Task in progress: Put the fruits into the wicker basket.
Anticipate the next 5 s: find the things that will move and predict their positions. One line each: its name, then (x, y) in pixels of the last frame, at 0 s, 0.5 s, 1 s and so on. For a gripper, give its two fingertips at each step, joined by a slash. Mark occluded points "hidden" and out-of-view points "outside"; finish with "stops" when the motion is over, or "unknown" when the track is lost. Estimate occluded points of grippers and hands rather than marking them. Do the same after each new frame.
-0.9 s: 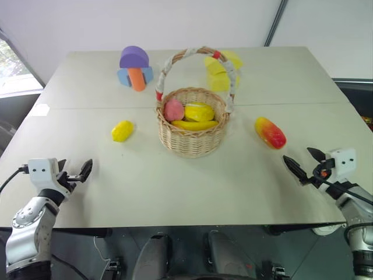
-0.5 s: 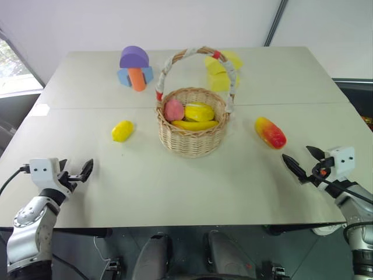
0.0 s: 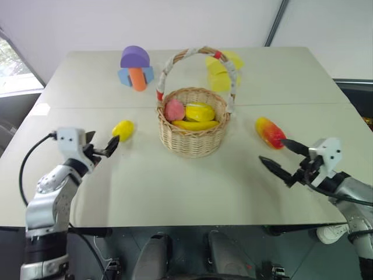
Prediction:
yellow lemon: (122, 131) (122, 130) (121, 127) (147, 123) (190, 130) (197, 131) (197, 131) (197, 131) hidden hidden hidden
red and yellow mango: (270, 132) (270, 132) (270, 132) (271, 133) (273, 133) (270, 132) (272, 122) (216, 109) (203, 117) (200, 120) (205, 120)
left gripper: (96, 131)/(119, 135) (109, 126)/(130, 129) (113, 124)/(131, 126) (143, 108)/(161, 118) (191, 98)/(209, 116) (207, 124)/(220, 151) (188, 125)/(202, 150) (164, 121)/(180, 143) (164, 120)/(180, 143) (167, 120)/(184, 142) (168, 121)/(185, 144)
right gripper: (259, 156)/(280, 140) (218, 157)/(235, 131) (207, 157)/(222, 129) (223, 150)/(241, 125) (250, 138)/(271, 123) (262, 135)/(279, 127) (265, 129)/(283, 121) (211, 120)/(227, 105) (193, 116)/(212, 93) (210, 111)/(230, 94) (225, 102)/(237, 95)

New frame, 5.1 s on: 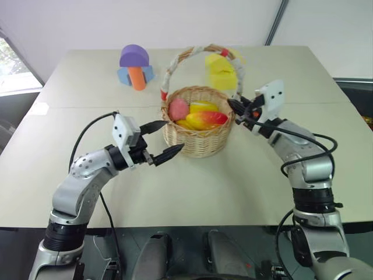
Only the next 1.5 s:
red and yellow mango: (206, 120) (291, 98) (298, 99) (298, 100)
wicker basket: (199, 114) (292, 93) (297, 93) (297, 93)
left gripper: (168, 121)/(185, 144) (176, 117)/(192, 139) (162, 119)/(179, 138) (139, 128)/(157, 143)
right gripper: (227, 100)/(238, 96) (321, 94)/(329, 89) (309, 105)/(324, 101) (294, 129)/(318, 118)

